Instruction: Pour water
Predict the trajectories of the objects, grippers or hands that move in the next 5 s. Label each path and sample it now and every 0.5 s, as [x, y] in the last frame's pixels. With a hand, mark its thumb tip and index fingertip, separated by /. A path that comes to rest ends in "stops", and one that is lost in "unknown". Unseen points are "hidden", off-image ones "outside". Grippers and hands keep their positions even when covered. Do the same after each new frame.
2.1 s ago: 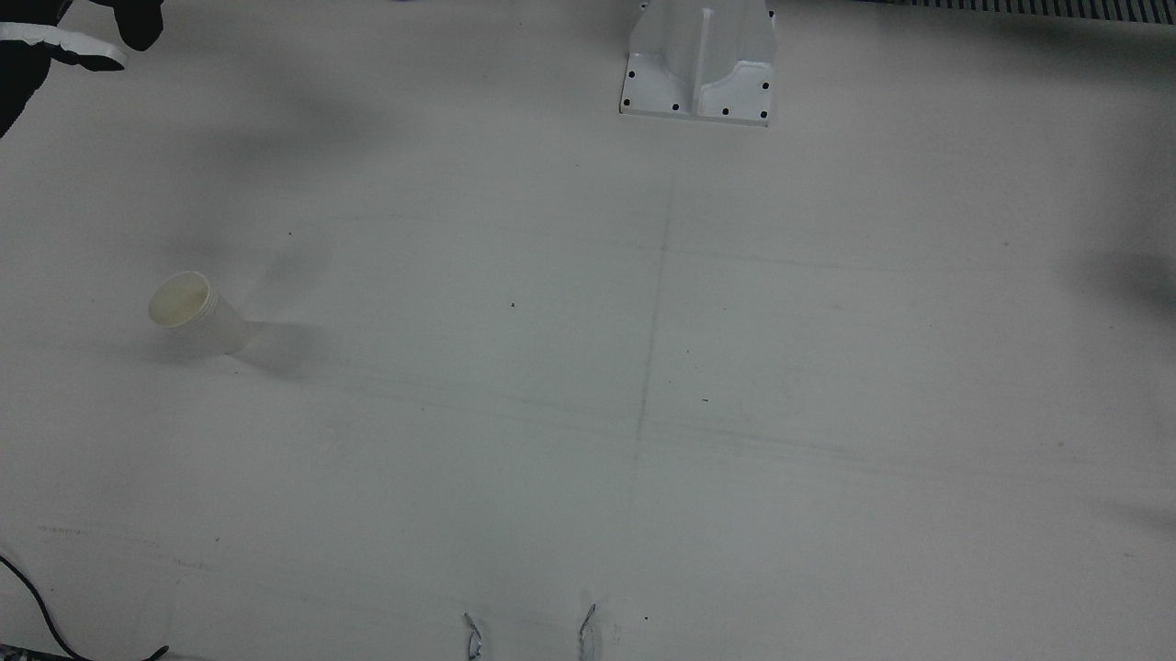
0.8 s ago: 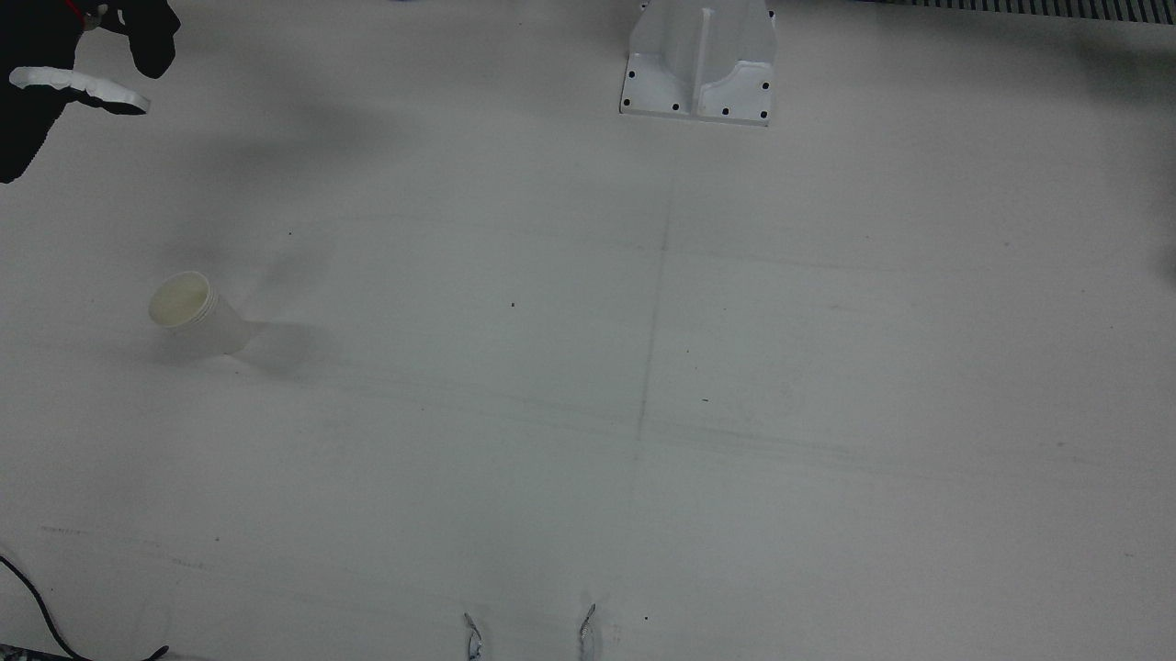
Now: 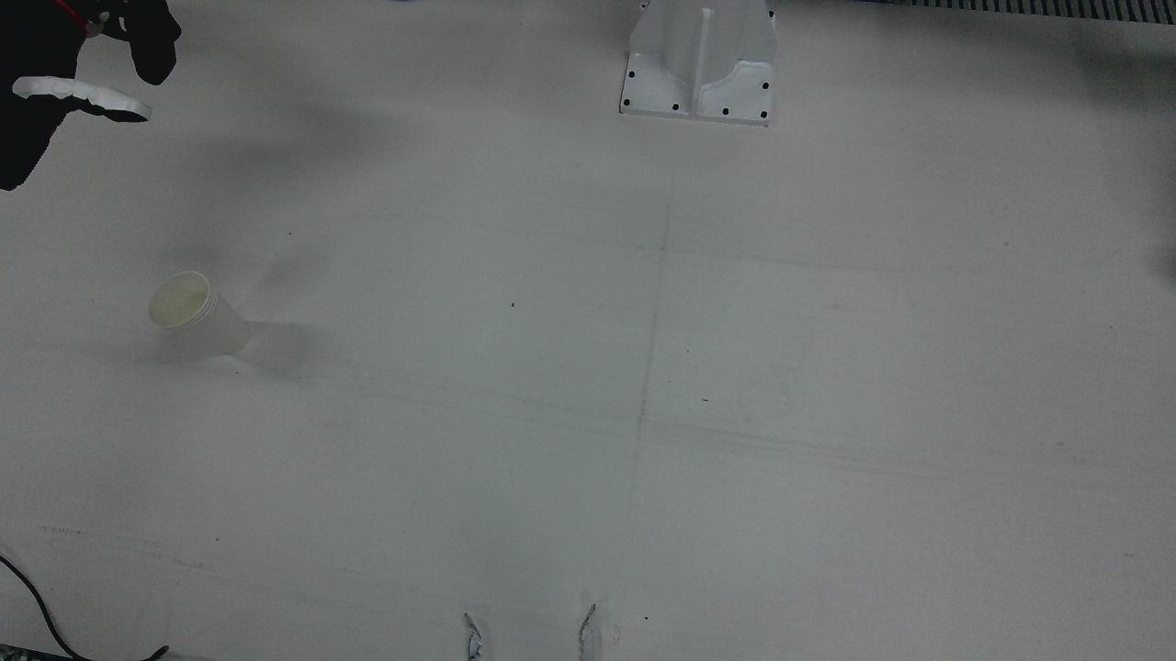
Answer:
left robot hand: [151, 116]/[0, 239] [143, 116]/[0, 239] [141, 116]/[0, 239] [140, 117]/[0, 240] [141, 138]/[0, 261] [144, 194]/[0, 319] [147, 250]/[0, 377] [129, 237]/[0, 356] [110, 212]/[1, 322] [157, 249]/[24, 367] [205, 286]/[47, 412]

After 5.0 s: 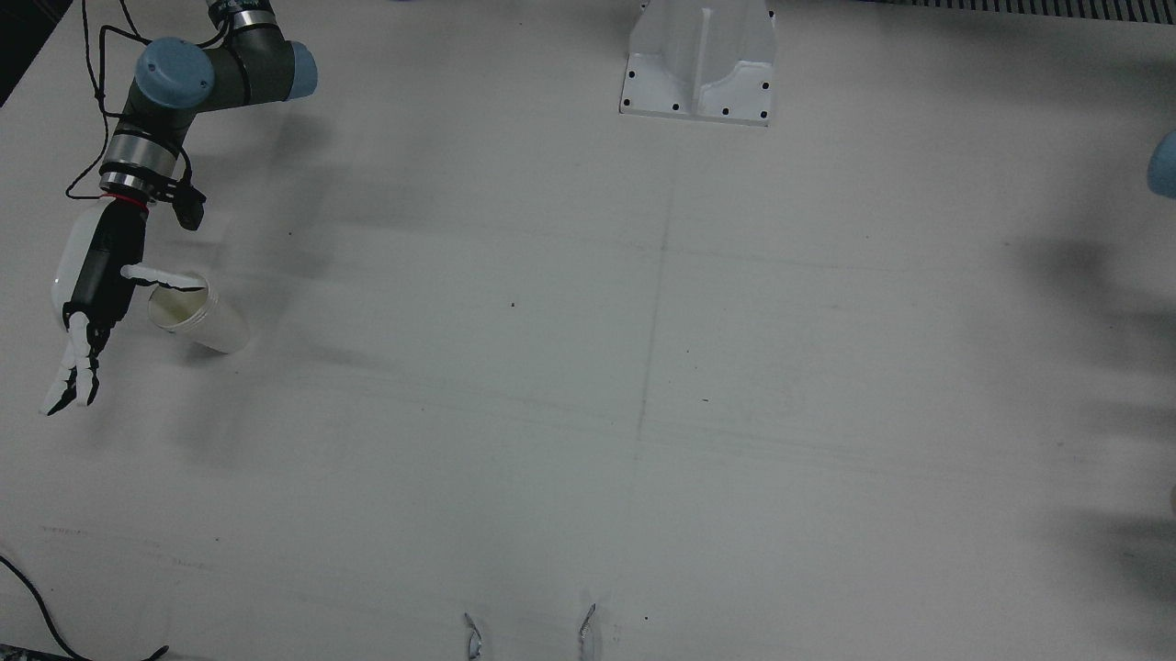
white paper cup stack: [199, 312] [199, 312] [199, 312] [199, 312] [199, 312] [199, 311] [201, 305] [203, 299] [203, 295] [199, 292] [174, 293]
grey-beige cup: hidden hidden hidden hidden hidden hidden hidden hidden hidden [1134, 479] [975, 429]
left robot hand: [206, 286]/[48, 413] [193, 254]/[47, 389] [181, 222]/[46, 365] [182, 238]/[56, 372] [197, 255]/[78, 382] [228, 269]/[123, 385] [238, 273]/[163, 358] [247, 278]/[203, 331] [250, 282]/[219, 323] [247, 286]/[221, 323] [223, 282]/[191, 326]
right robot hand: outside outside outside outside outside outside outside outside outside [1133, 444]/[1153, 524] [953, 390]/[966, 466]

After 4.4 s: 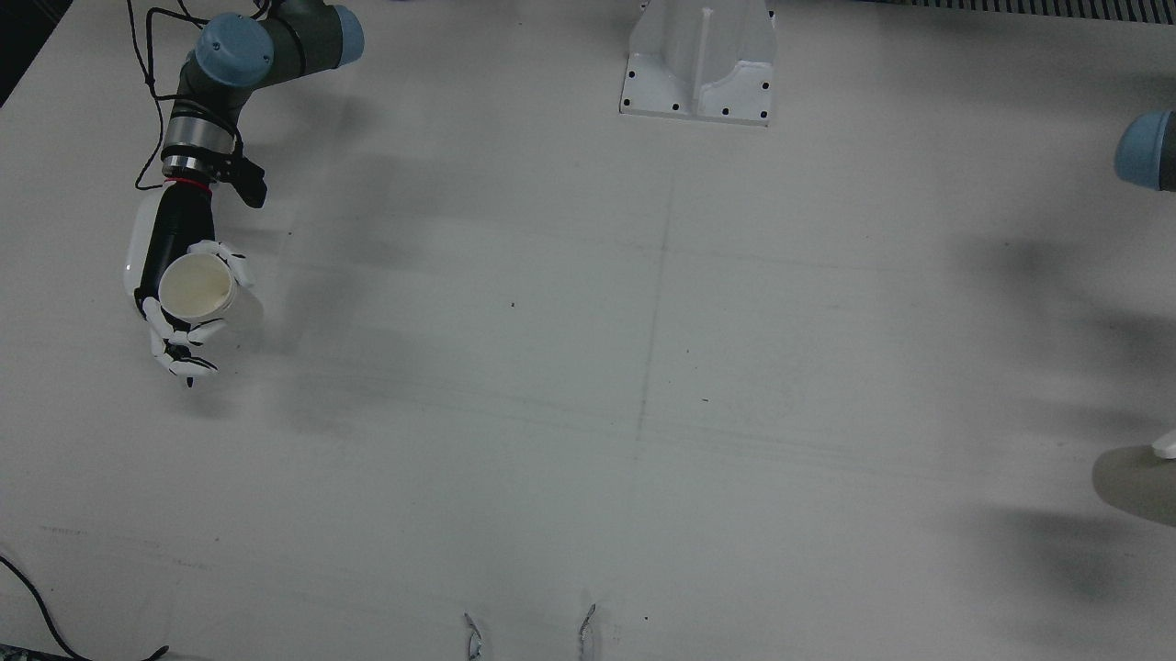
white paper cup stack: [202, 292] [177, 293] [152, 294] [190, 270] [231, 245] [345, 205] [468, 164] [482, 161] [429, 180] [368, 204] [243, 267]
grey-beige cup: [1152, 485] [993, 435] [833, 385] [744, 333] [659, 281] [647, 273] [643, 269] [651, 272] [666, 278] [702, 291] [898, 367]
left robot hand: [250, 286]/[224, 323] [226, 283]/[195, 326] [202, 279]/[165, 329] [258, 255]/[209, 307] [319, 230]/[258, 283] [404, 178]/[379, 249] [492, 122]/[509, 214] [492, 111]/[520, 213] [439, 126]/[458, 233] [379, 149]/[388, 258] [275, 232]/[260, 317]
right robot hand: [1154, 450]/[1174, 531] [974, 396]/[987, 472] [794, 342]/[800, 414] [715, 291]/[709, 359] [641, 240]/[623, 303] [636, 230]/[609, 295] [638, 224]/[605, 291] [643, 227]/[612, 294] [648, 235]/[628, 301] [652, 242]/[641, 307] outside

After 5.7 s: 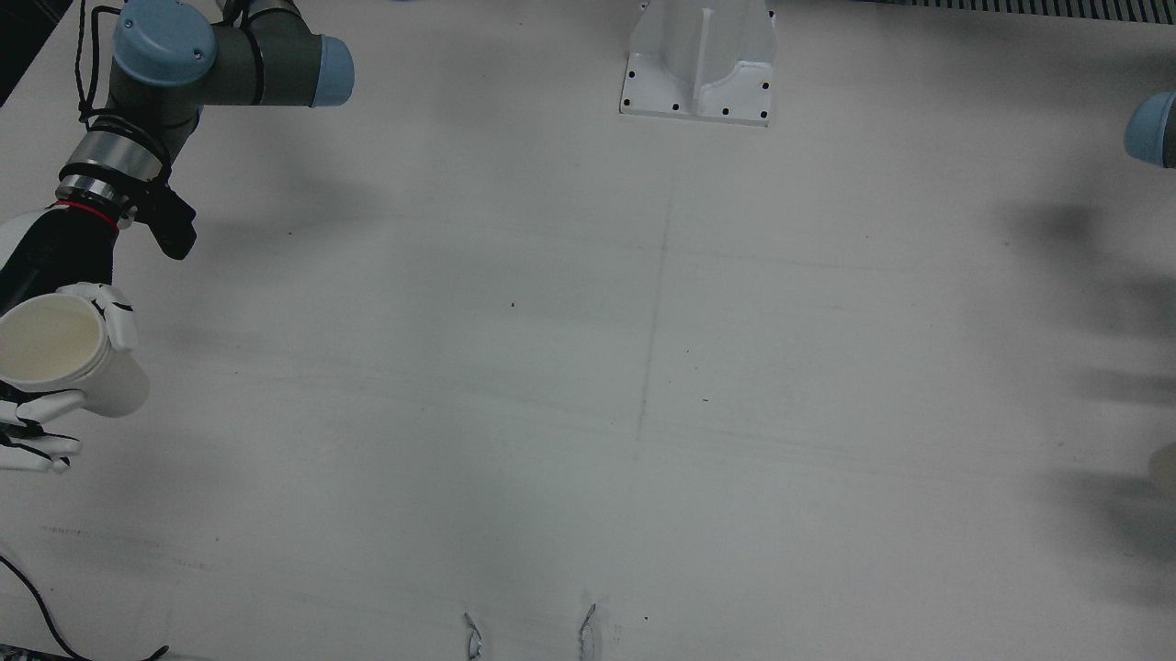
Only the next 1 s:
white paper cup stack: [70, 356] [110, 360] [150, 364]
left robot hand: [129, 347]/[83, 398] [167, 353]/[126, 402] [204, 360]/[170, 405]

